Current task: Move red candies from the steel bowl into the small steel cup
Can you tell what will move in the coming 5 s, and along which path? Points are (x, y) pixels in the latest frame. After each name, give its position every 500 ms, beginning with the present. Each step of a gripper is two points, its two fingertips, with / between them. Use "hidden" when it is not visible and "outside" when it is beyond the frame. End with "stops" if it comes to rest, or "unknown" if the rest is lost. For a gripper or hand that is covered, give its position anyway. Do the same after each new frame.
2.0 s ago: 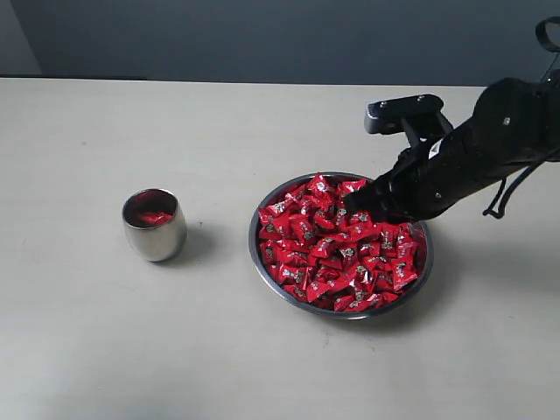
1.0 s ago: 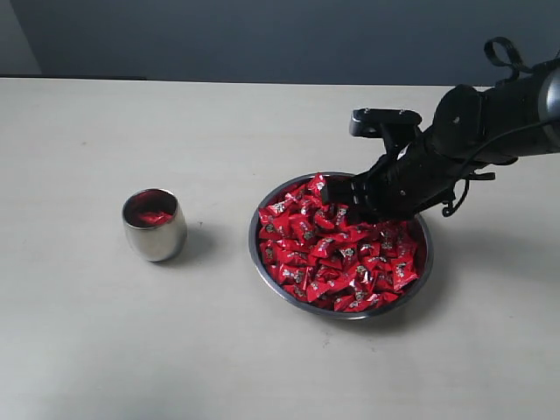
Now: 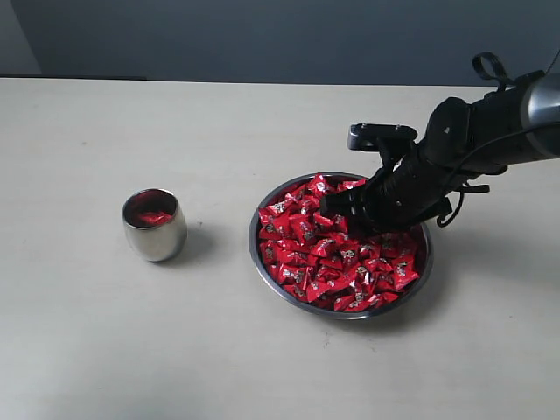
red wrapped candy: (340, 218) (340, 210) (339, 198) hidden hidden (297, 158) (253, 161) (192, 167) (149, 177) (138, 189) (146, 204)
robot's right gripper: (351, 232)/(365, 232) (351, 232)/(364, 232) (354, 200)/(367, 199) (382, 193)/(396, 192) (372, 187)/(385, 186) (320, 182)/(332, 181) (250, 158)/(261, 156) (183, 162)/(194, 158) (136, 192)/(148, 186) (136, 196)/(149, 190) (133, 198)/(154, 189)

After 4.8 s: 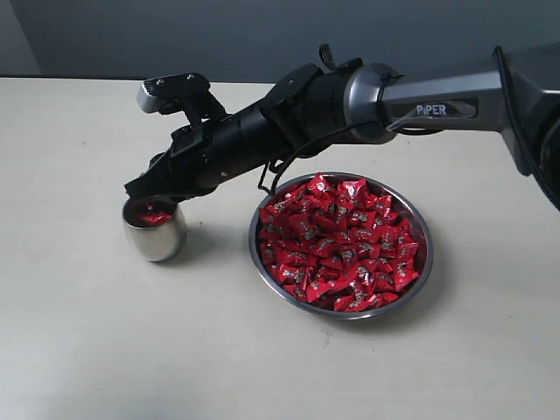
red wrapped candy: (143, 198) (152, 216) stops
robot's right gripper: (137, 196)/(150, 190) (134, 200)/(155, 190) (172, 138)/(194, 128) (275, 115)/(295, 109) (325, 184)/(342, 178) (367, 201)/(386, 197) (351, 205)/(370, 202) (330, 210)/(348, 206) (316, 224)/(333, 219) (316, 223)/(334, 218) (312, 225)/(329, 219)

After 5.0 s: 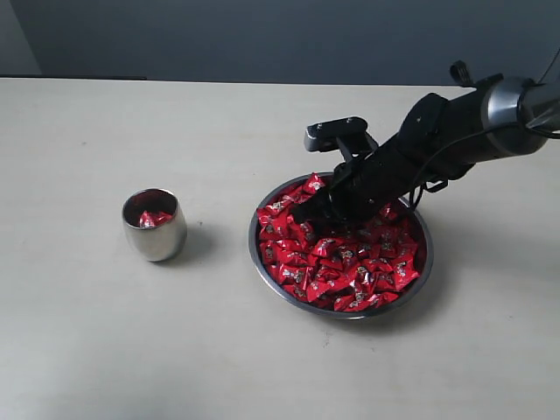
red wrapped candy: hidden hidden hidden hidden hidden hidden hidden (255, 153) (193, 157) (155, 167) (153, 186)
robot's right gripper: (311, 224)/(328, 219) (323, 233)/(340, 226) (327, 228)/(337, 225) (326, 211)/(336, 208) (340, 193)/(351, 189) (354, 207)/(366, 204) (299, 180)/(309, 177) (247, 161)/(256, 157) (184, 170)/(193, 164) (142, 190)/(151, 184) (147, 196)/(156, 190)

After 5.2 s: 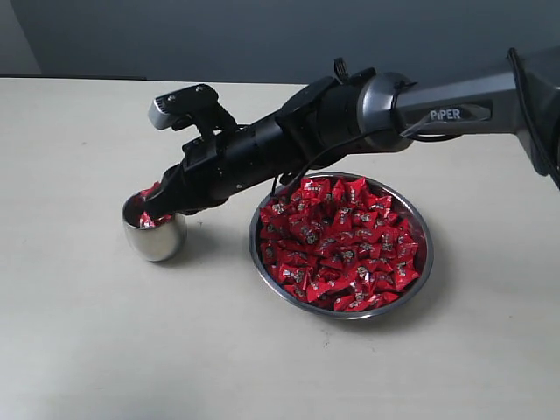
red wrapped candy: (151, 194) (152, 206) (155, 214) stops
robot's right gripper: (148, 207)/(158, 201) (145, 210)/(162, 199) (148, 175)/(167, 166) (248, 144)/(265, 137) (313, 162)/(330, 156) (359, 192)/(379, 184) (365, 211)/(380, 206) (338, 214)/(353, 211) (312, 234)/(335, 228) (312, 248)/(334, 241) (311, 256)/(336, 247)

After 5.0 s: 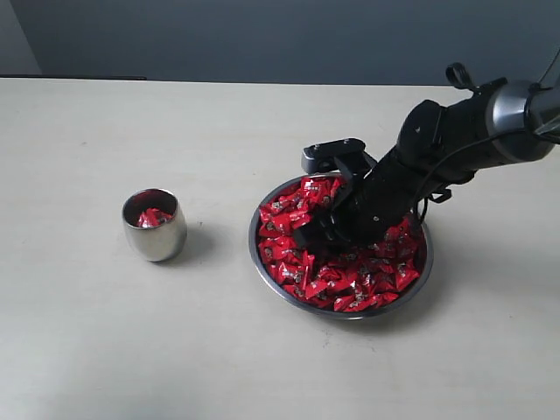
red wrapped candy: hidden hidden hidden hidden hidden (319, 228) (329, 204) (320, 172) (274, 148) (191, 150) (144, 180)
robot's right gripper: (311, 256)/(336, 247) (310, 258)/(335, 249) (308, 260)/(334, 251) (315, 257)/(327, 253) (322, 250)/(335, 245) (328, 230)/(340, 225) (339, 204)/(352, 199) (325, 171)/(339, 166) (281, 142)/(294, 138) (180, 145)/(194, 140) (131, 181)/(146, 175)

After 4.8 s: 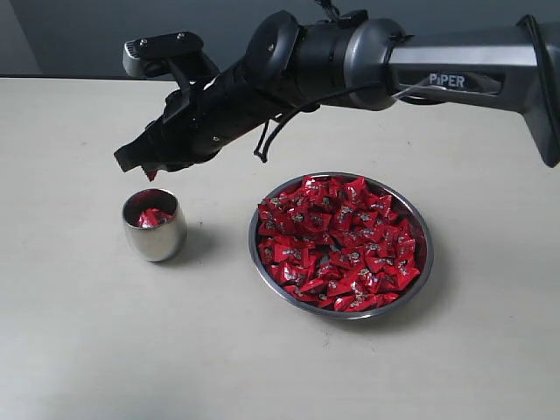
red wrapped candy: (148, 168) (139, 198) (142, 200) stops
robot's right gripper: (142, 163)/(157, 157) (130, 198)/(145, 191) (125, 194)/(150, 182) (123, 196)/(151, 182) (158, 141)/(184, 130) (273, 115)/(296, 105) (328, 176)/(350, 166) (358, 218)/(381, 206) (398, 238)/(424, 229) (394, 254)/(420, 248) (388, 260)/(413, 253)

